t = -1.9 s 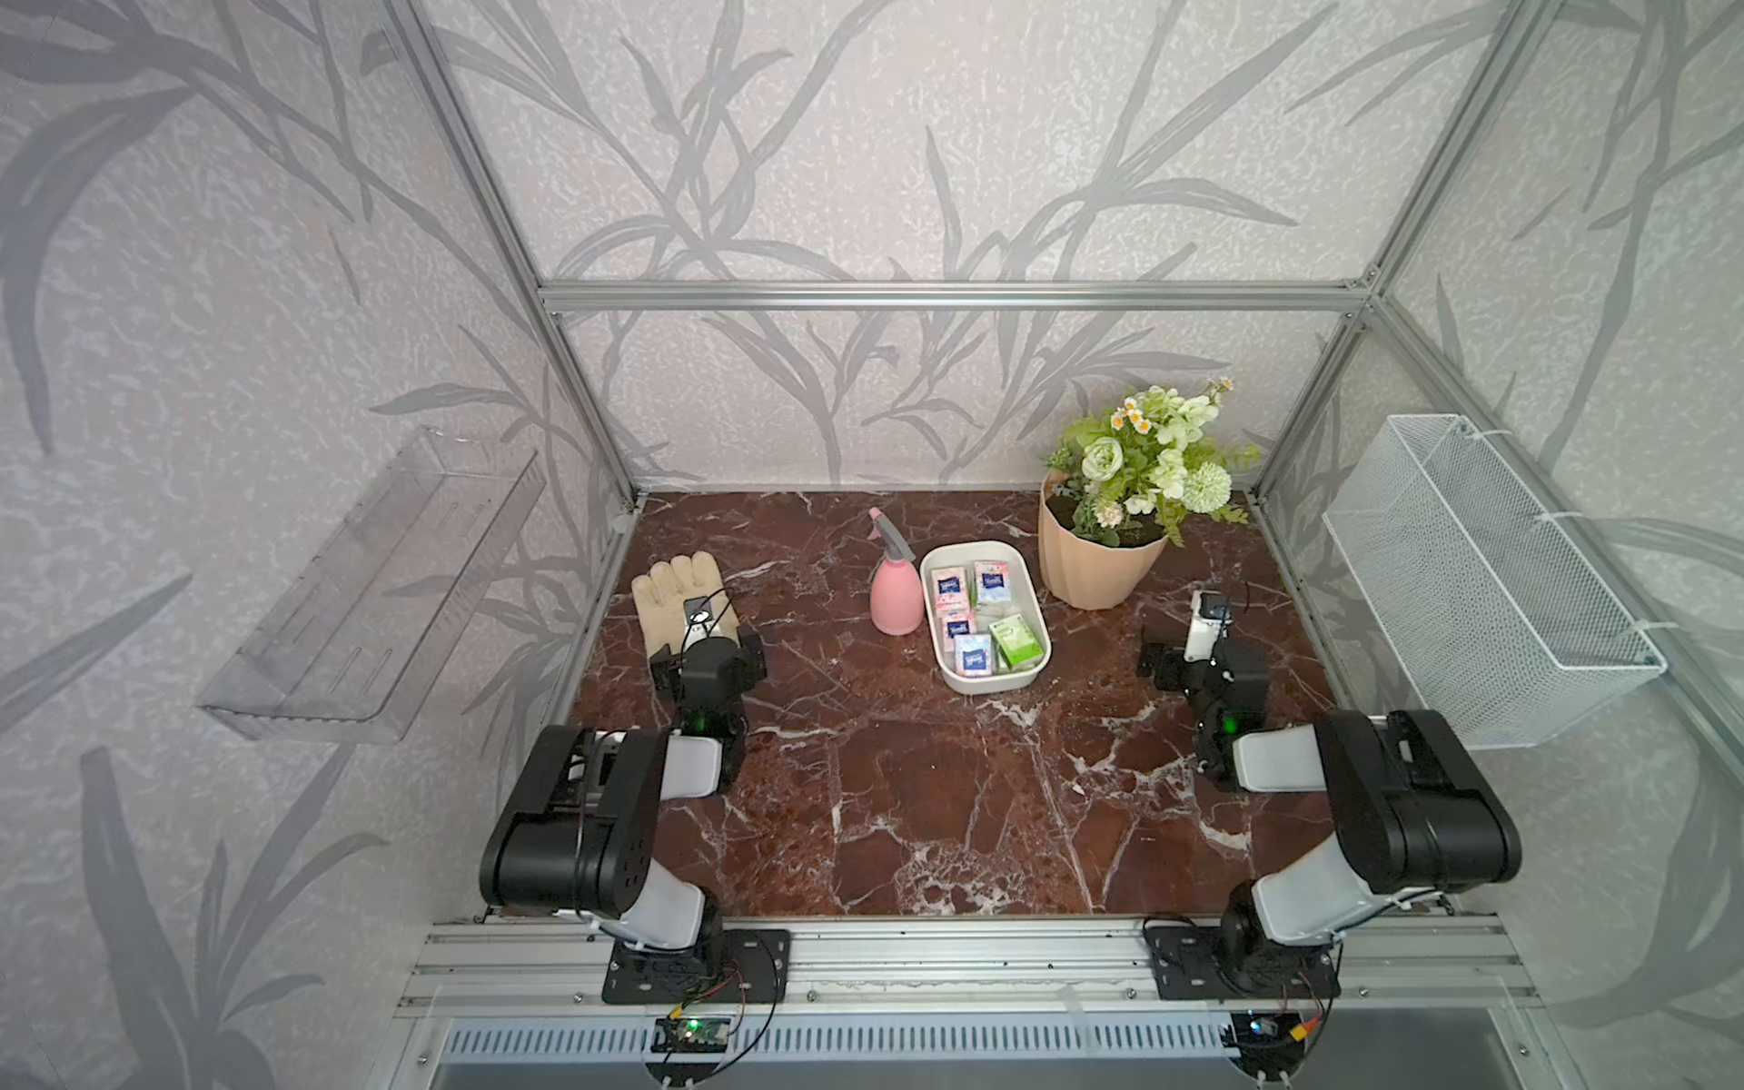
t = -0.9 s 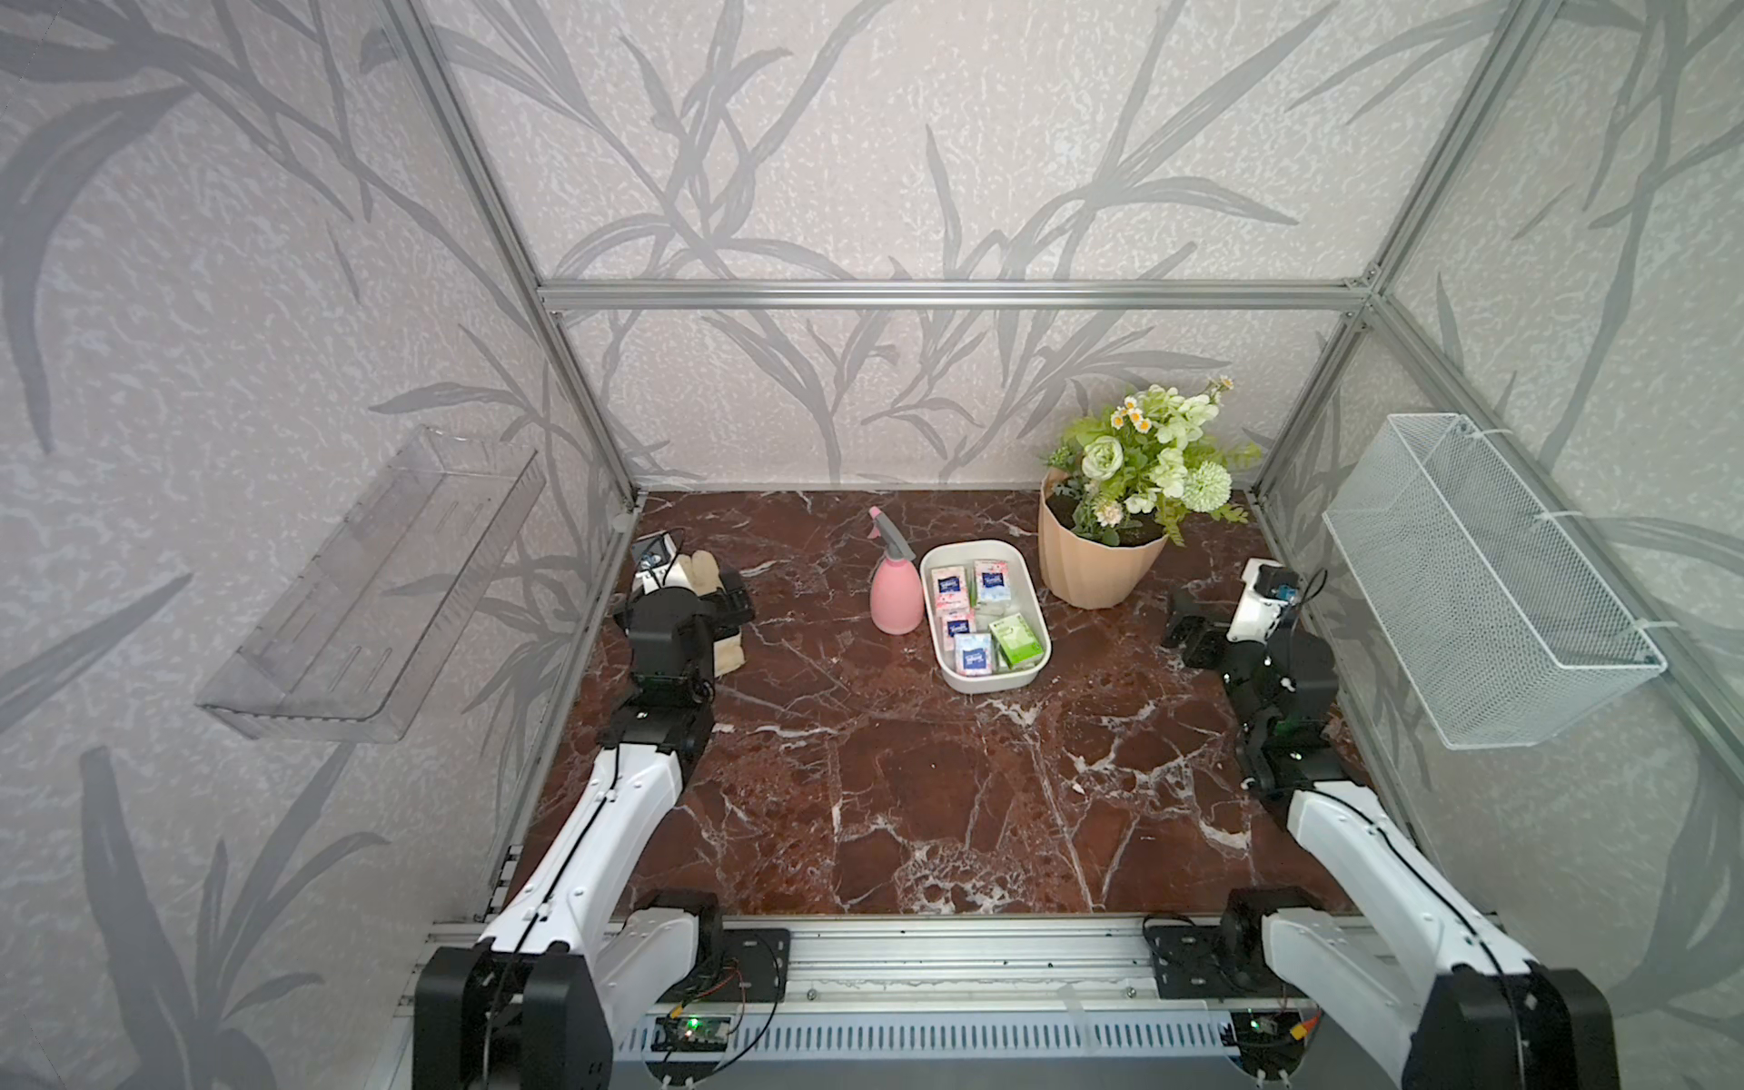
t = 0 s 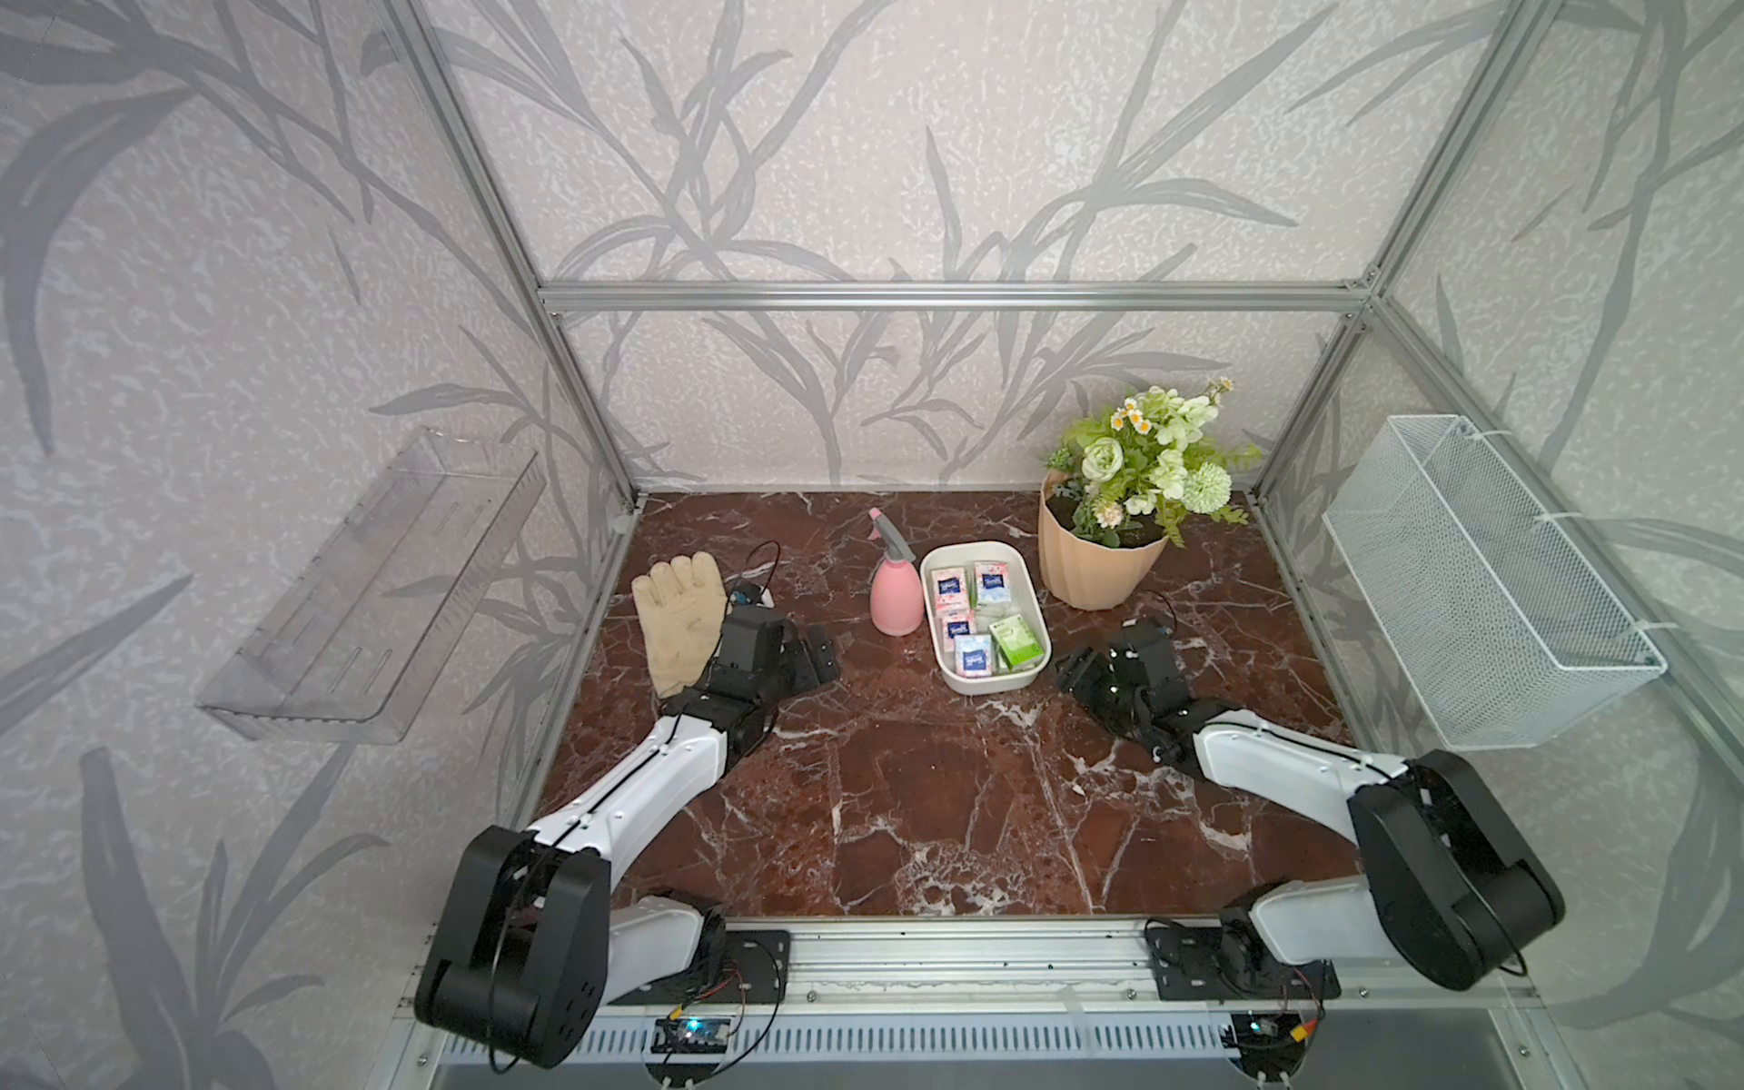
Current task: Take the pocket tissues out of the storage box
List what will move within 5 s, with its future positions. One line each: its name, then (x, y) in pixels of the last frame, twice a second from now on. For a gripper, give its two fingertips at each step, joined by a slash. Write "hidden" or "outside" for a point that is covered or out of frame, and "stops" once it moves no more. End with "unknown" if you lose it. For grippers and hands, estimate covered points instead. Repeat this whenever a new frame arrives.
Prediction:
white storage box: (984, 616) (984, 616) (986, 616) (982, 666) stops
pink tissue pack: (948, 586) (948, 586) (951, 583) (947, 638) (946, 641) (946, 631) hidden hidden hidden hidden hidden
pink tissue pack: (973, 654) (973, 654) (976, 659) (978, 709) stops
pink tissue pack: (956, 627) (956, 627) (956, 629) (954, 679) stops
pink tissue pack: (992, 583) (992, 583) (997, 583) (1000, 629) stops
green tissue pack: (1014, 640) (1014, 640) (1016, 649) (1019, 689) stops
robot's left gripper: (768, 663)/(828, 641) (767, 672)/(827, 651) (763, 674)/(825, 653) (761, 675)/(823, 653) (769, 668)/(830, 646) (813, 641)/(878, 630) (895, 631)/(964, 634) (927, 619)/(978, 624) (931, 628)/(978, 633) stops
robot's right gripper: (1055, 660)/(1083, 688) (1033, 648)/(1051, 669) (1037, 663)/(1042, 669) (1048, 704)/(1054, 711) (1032, 701)/(1041, 713) (1058, 674)/(1091, 704) (1124, 664)/(1187, 694) (1140, 668)/(1203, 699) stops

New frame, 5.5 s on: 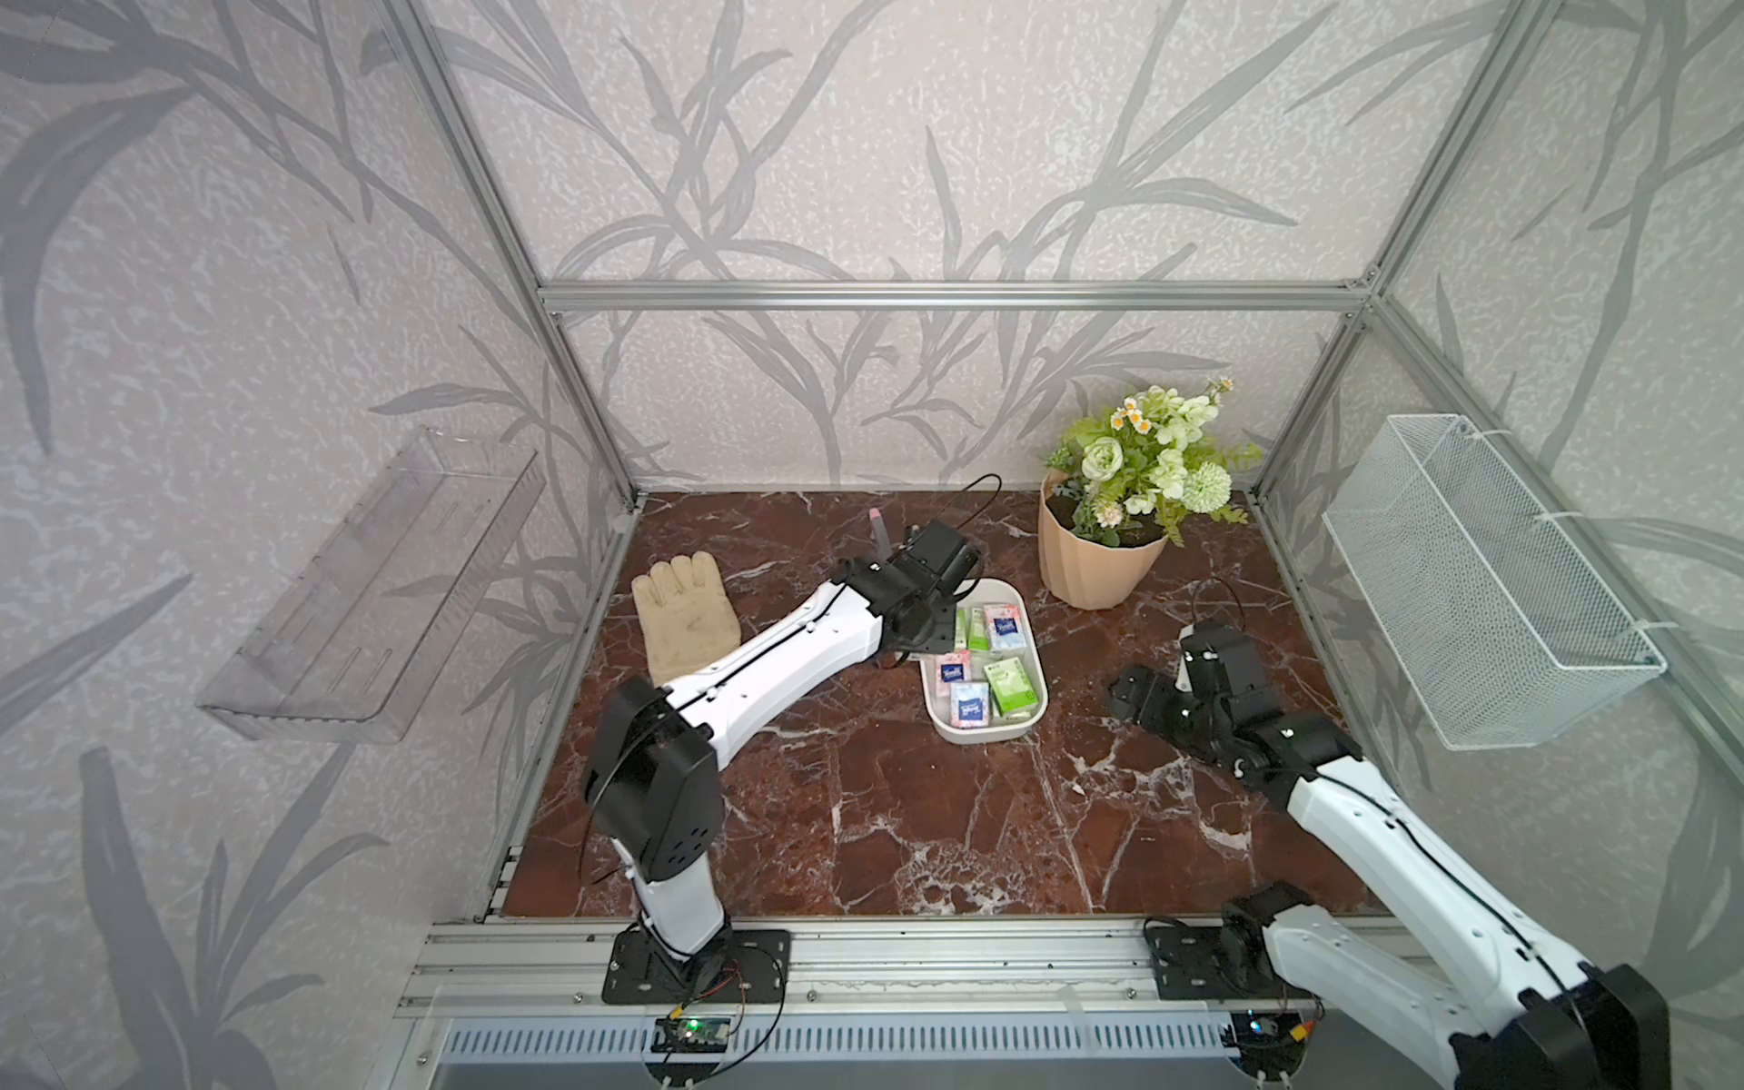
pink tissue pack: (970, 703) (970, 703) (970, 703) (970, 703) (970, 703) (970, 703) (970, 703) (970, 699) (968, 720) (954, 749) (932, 774)
robot's left gripper: (905, 630)/(933, 632) (831, 722)/(860, 724) (812, 749)/(842, 750) (806, 753)/(852, 754) (772, 713)/(844, 706) (742, 717)/(816, 707) (739, 716)/(813, 706) (741, 708)/(816, 702) (734, 686)/(810, 684) (721, 684)/(799, 679) (717, 685)/(795, 678)
robot's right gripper: (1107, 686)/(1166, 716) (1043, 685)/(1109, 705) (990, 685)/(1049, 699) (977, 679)/(1030, 691) (956, 684)/(1003, 691) (941, 688)/(985, 694) (942, 700)/(982, 703) (947, 689)/(980, 691) (950, 704)/(985, 707) (931, 735)/(967, 738) (909, 762)/(944, 764)

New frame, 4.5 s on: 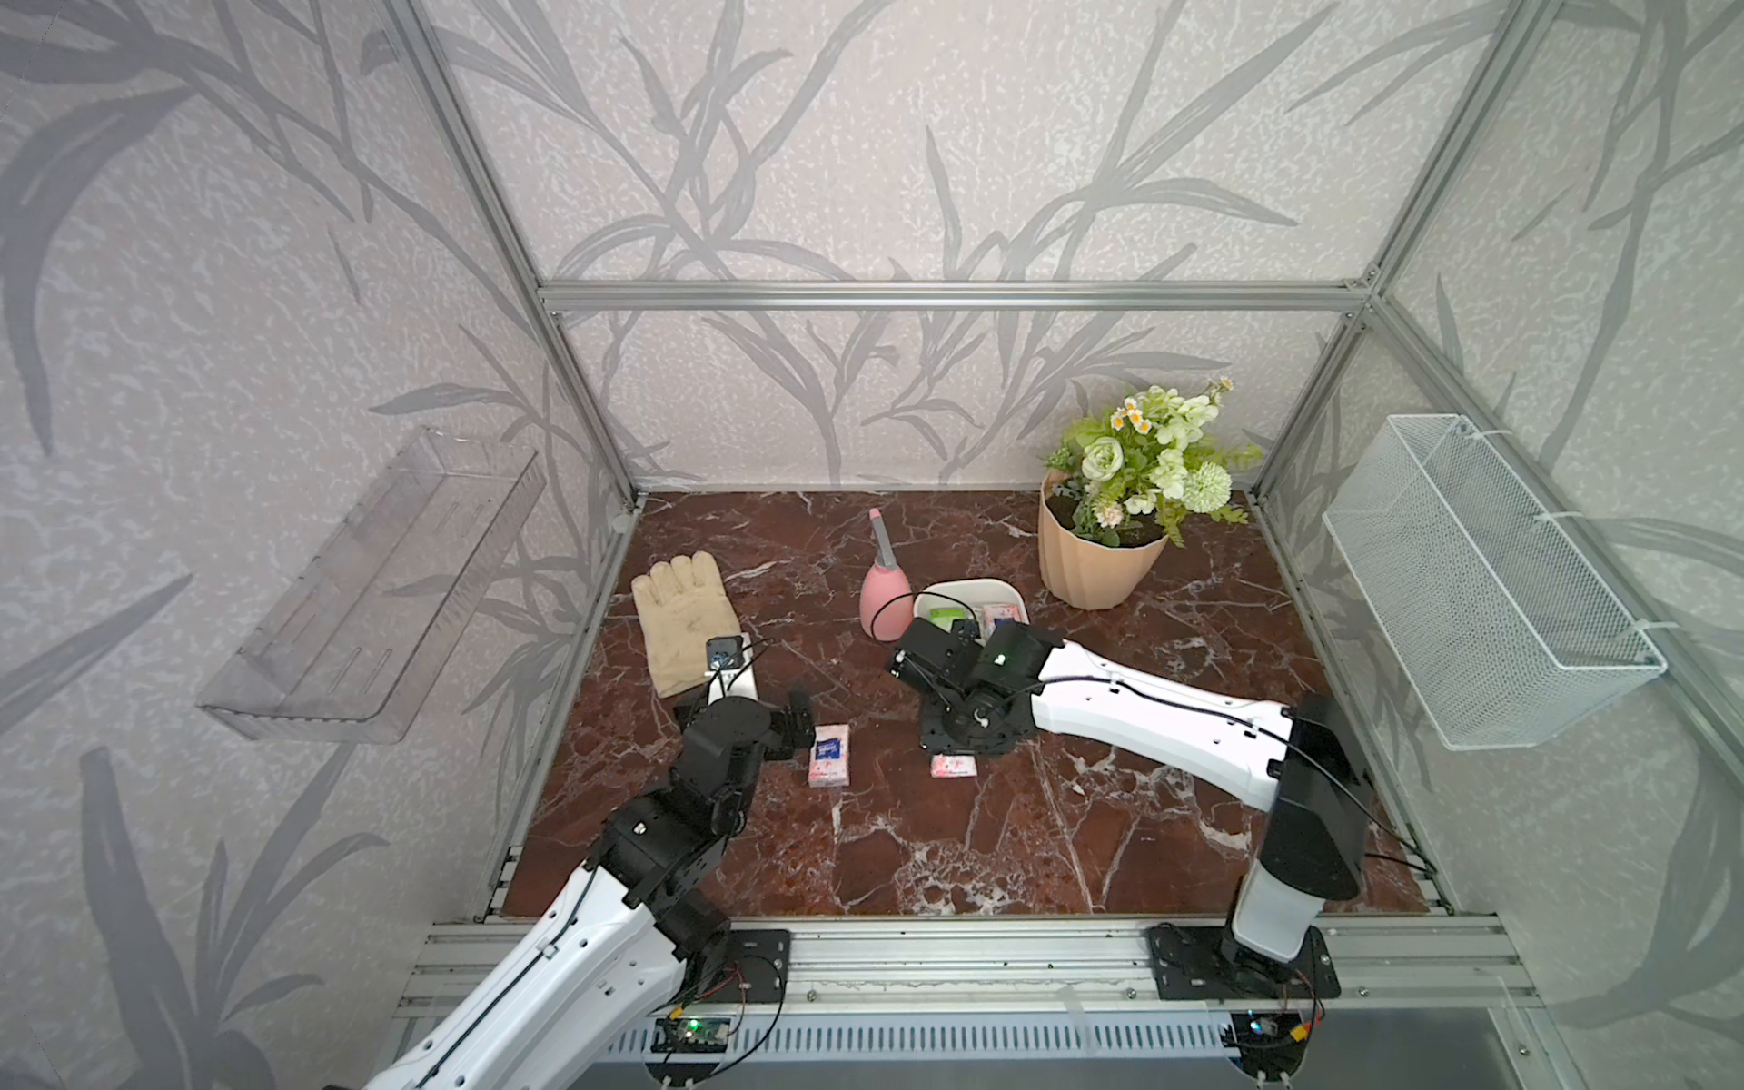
pink tissue pack: (954, 749) (932, 774) stops
robot's right gripper: (931, 735)/(967, 738) (909, 762)/(944, 764) (902, 760)/(938, 762) (902, 747)/(957, 745) (938, 682)/(1002, 648) (971, 693)/(1000, 636) (987, 683)/(1007, 629) (989, 694)/(1006, 648) (992, 690)/(1006, 656) (997, 673)/(1014, 644) (1003, 672)/(1038, 659)

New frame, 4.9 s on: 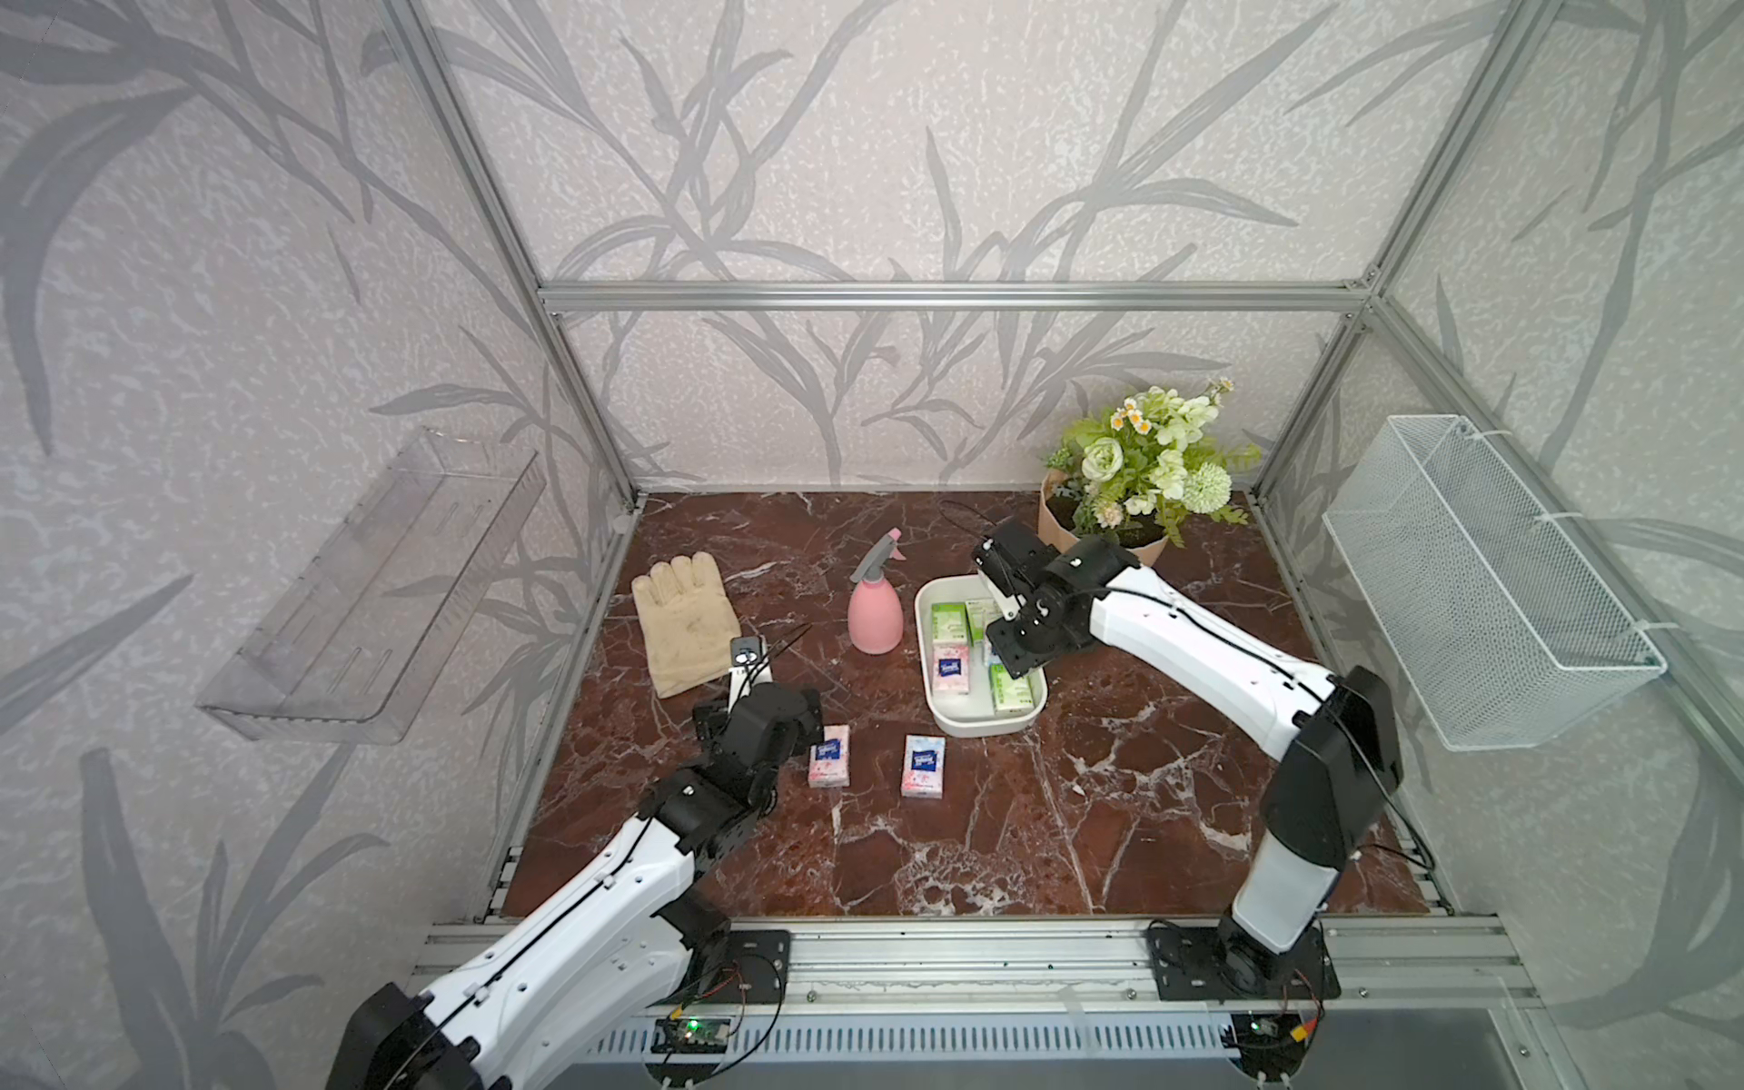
green tissue pack: (1019, 649) hidden hidden (1020, 764) stops
robot's right gripper: (1004, 656)/(1037, 639) (1016, 748)/(1056, 746) (993, 778)/(1031, 780) (996, 766)/(1035, 768) (991, 765)/(1038, 765) (996, 732)/(1053, 731) (970, 654)/(1024, 659) (932, 648)/(981, 649) (927, 657)/(974, 657) (934, 664)/(975, 661) (943, 664)/(976, 662)

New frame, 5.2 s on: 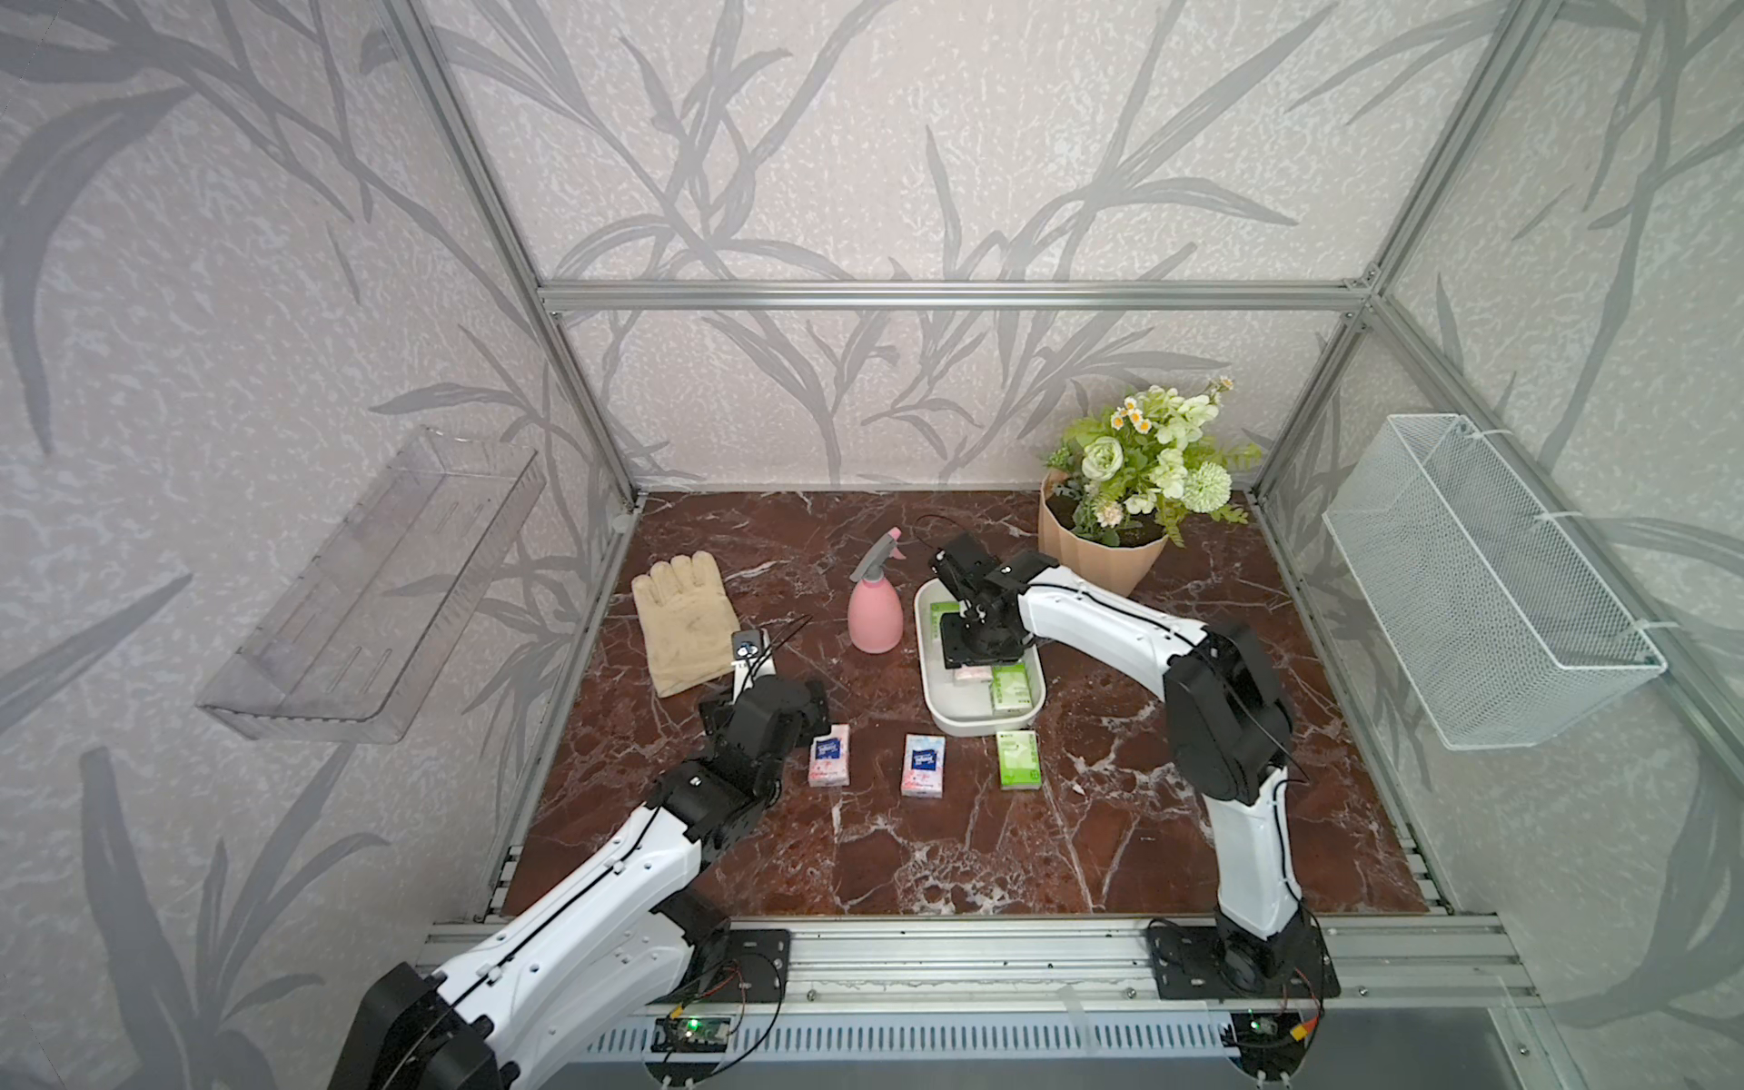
pink tissue pack: (970, 657) (1036, 668) (1112, 733) (1110, 748) stops
robot's left gripper: (736, 690)/(809, 679) (737, 684)/(810, 673) (744, 679)/(817, 669) (745, 675)/(818, 664) (745, 674)/(817, 664) (779, 654)/(850, 649) (874, 640)/(941, 646) (946, 643)/(1000, 648) (978, 668)/(1020, 673) (983, 680)/(1026, 686) (974, 680)/(1013, 687)
robot's right gripper: (948, 653)/(982, 652) (1011, 664)/(1048, 662) (1087, 725)/(1125, 724) (1083, 748)/(1120, 744) (1078, 752)/(1120, 749) (1085, 730)/(1138, 726) (1099, 681)/(1170, 684) (1109, 675)/(1180, 680) (1118, 675)/(1189, 679) stops

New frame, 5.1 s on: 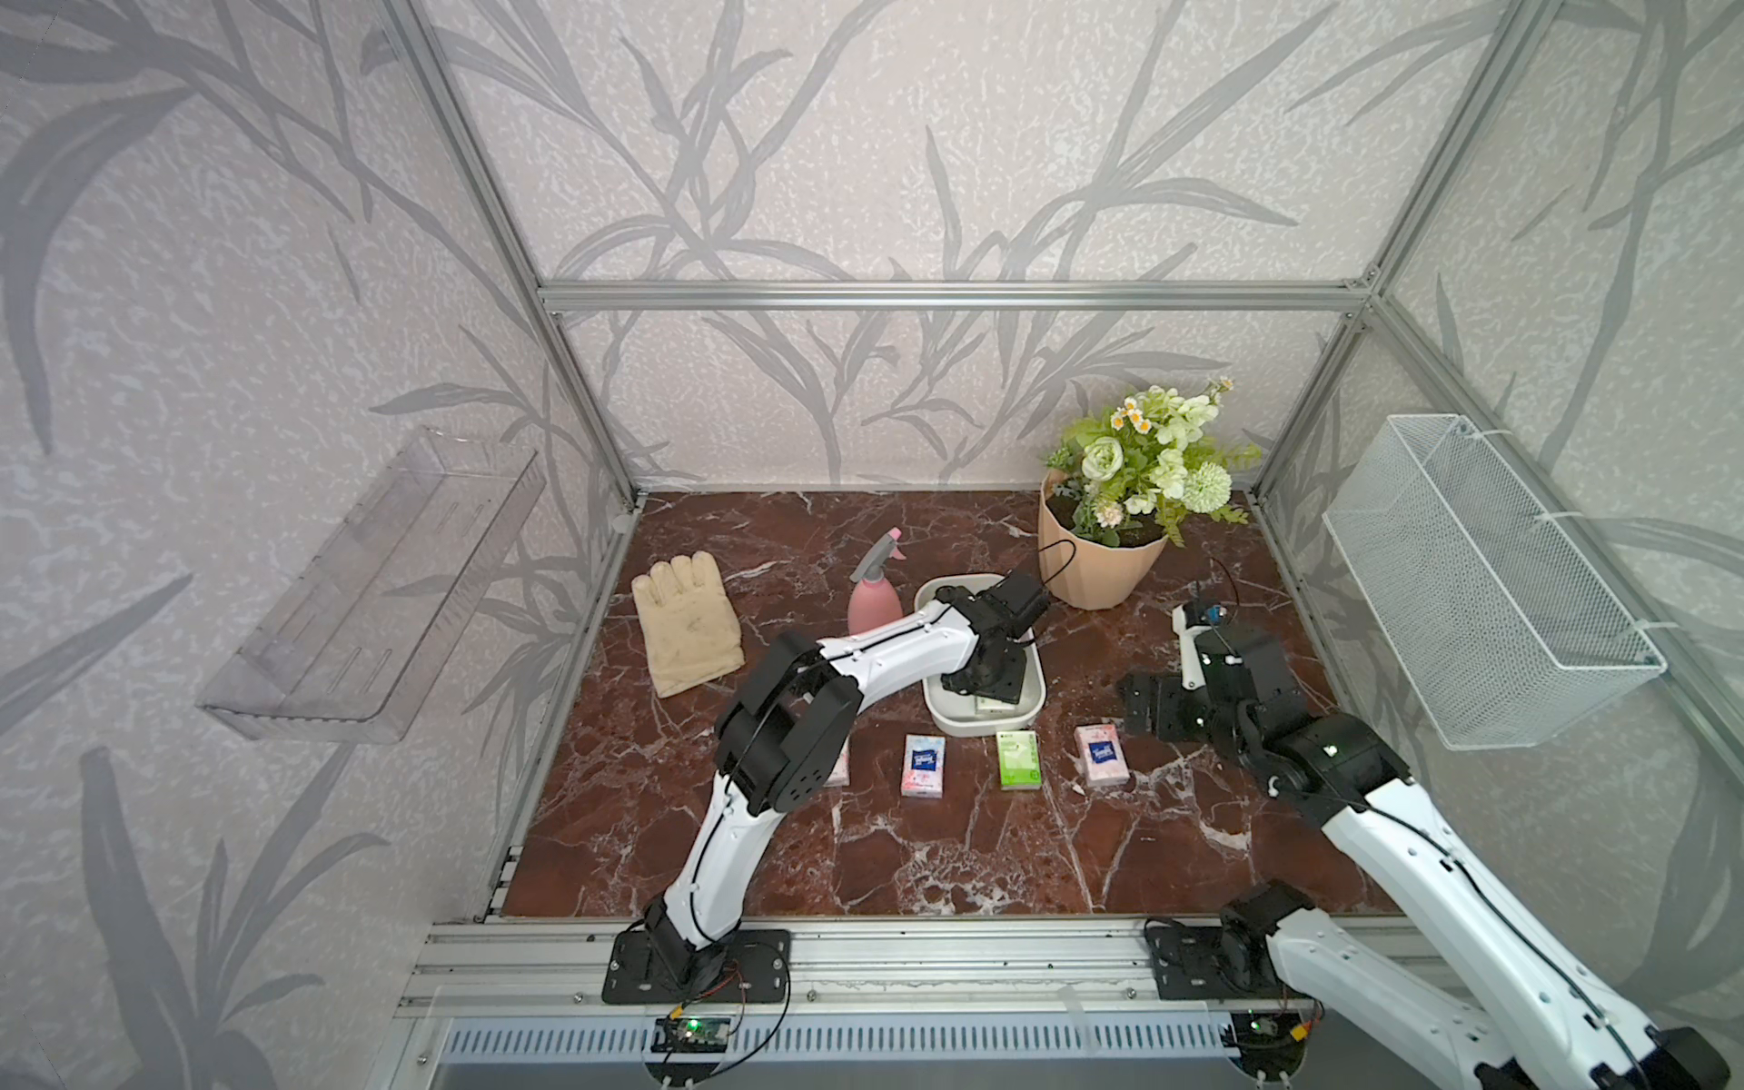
green tissue pack: (997, 687) (992, 687) (992, 687) (989, 687) hidden hidden (820, 801) (816, 829) stops
robot's left gripper: (968, 680)/(1006, 688) (959, 673)/(1008, 684) (968, 682)/(1010, 694) (973, 686)/(1001, 694) (964, 657)/(995, 665) (869, 714)/(901, 722) (805, 792)/(838, 796) (799, 832)/(832, 834) (799, 834)/(842, 838) (808, 746)/(876, 756) (922, 649)/(984, 657)

